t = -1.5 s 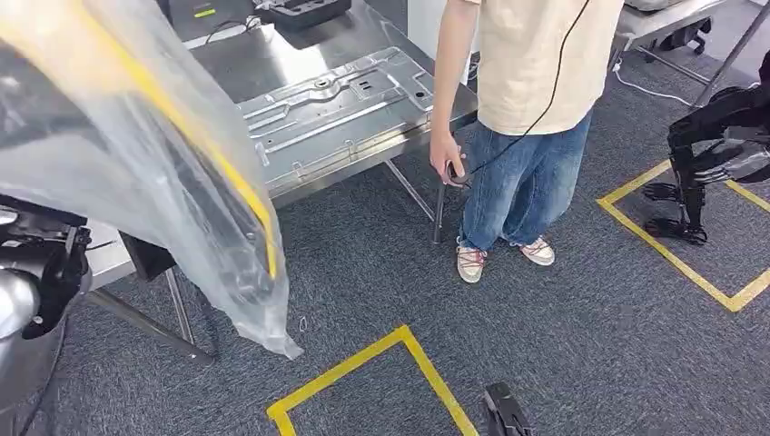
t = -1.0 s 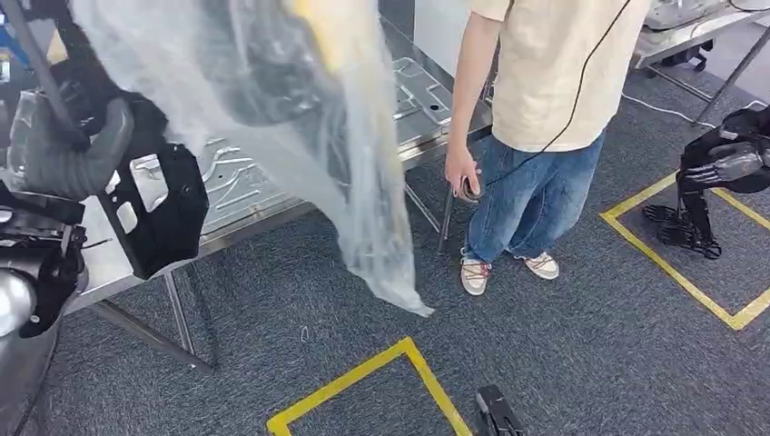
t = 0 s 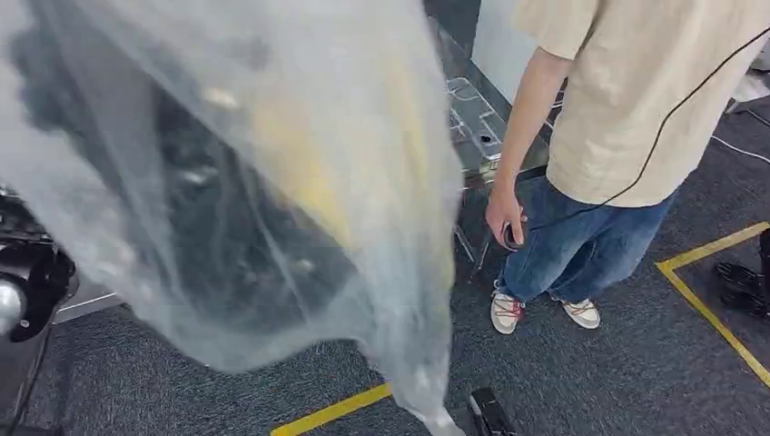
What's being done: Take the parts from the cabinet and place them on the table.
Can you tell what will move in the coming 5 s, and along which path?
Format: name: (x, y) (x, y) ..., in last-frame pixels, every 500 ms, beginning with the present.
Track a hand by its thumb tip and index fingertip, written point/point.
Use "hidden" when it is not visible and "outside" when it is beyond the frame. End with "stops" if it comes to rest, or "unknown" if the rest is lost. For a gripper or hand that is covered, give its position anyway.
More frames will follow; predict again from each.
left robot hand: (114, 102)/(67, 92) (113, 102)/(66, 91) (111, 101)/(65, 91) (110, 101)/(65, 91) (109, 100)/(65, 91) (108, 99)/(65, 92) (111, 100)/(66, 92) (115, 105)/(67, 94) (117, 108)/(67, 96) (118, 115)/(69, 102) (118, 123)/(74, 110)
human hand: (520, 243)/(504, 247) (526, 253)/(511, 257) (533, 263)/(517, 267) (534, 270)/(518, 273) (531, 274)/(514, 276) (532, 280)/(514, 282) (579, 305)/(561, 303) (593, 326)/(573, 322) (628, 352)/(606, 348) (635, 383)/(611, 375) (668, 426)/(642, 417)

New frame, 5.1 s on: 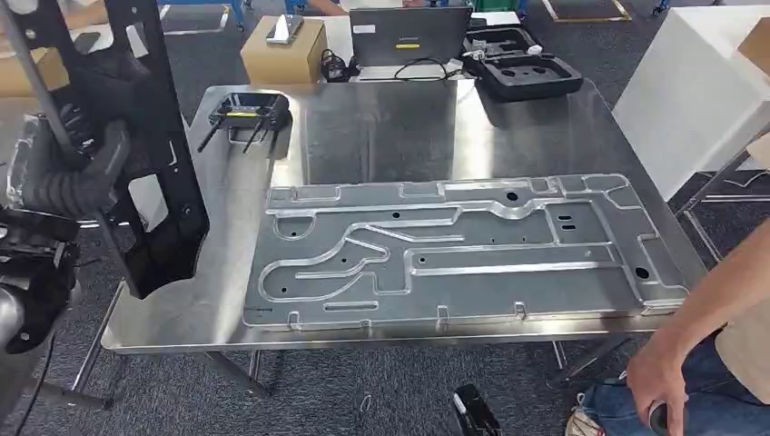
black stamped metal part: (111, 135) (160, 133) (209, 132) (259, 130) (302, 178) (339, 221) (351, 258) (372, 323) (376, 321) (376, 316) (386, 307)
left robot hand: (118, 124)/(75, 112) (166, 134)/(133, 113) (214, 144)/(192, 114) (262, 154)/(250, 116) (296, 196)/(294, 162) (322, 232)/(332, 204) (320, 250)/(348, 218) (319, 262)/(370, 197) (312, 228)/(336, 155) (294, 190)/(293, 117) (274, 181)/(270, 110)

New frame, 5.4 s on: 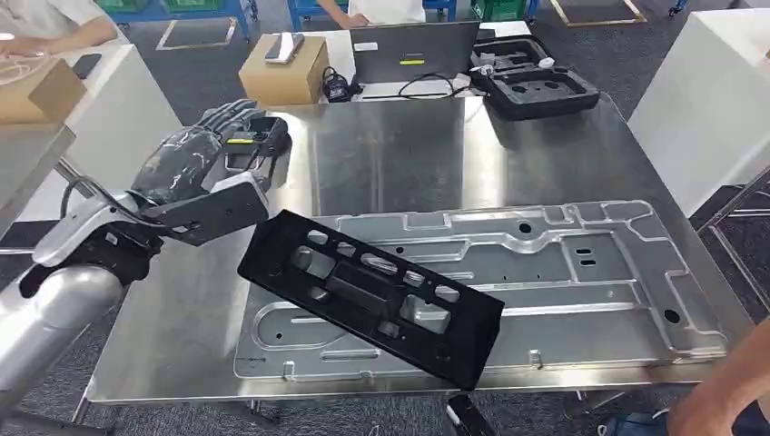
black stamped metal part: (374, 296) (379, 275) (381, 254) (376, 235) (374, 216) (372, 199) (374, 185) (372, 169) (377, 152) (382, 135) (385, 125)
left robot hand: (267, 183)/(265, 112) (264, 185)/(262, 113) (262, 187)/(261, 113) (263, 188)/(265, 113) (268, 182)/(268, 106) (272, 174)/(271, 98) (276, 158)/(277, 79) (257, 153)/(254, 83) (252, 162)/(246, 95) (246, 171)/(238, 107) (243, 177)/(233, 114)
human hand: outside outside (700, 430)/(669, 427) (665, 407)/(637, 398) (620, 384)/(595, 376) (585, 360)/(562, 353) (584, 337)/(561, 331) (592, 314)/(571, 310) (589, 284)/(570, 280) (586, 254)/(568, 251) (585, 236)/(567, 234)

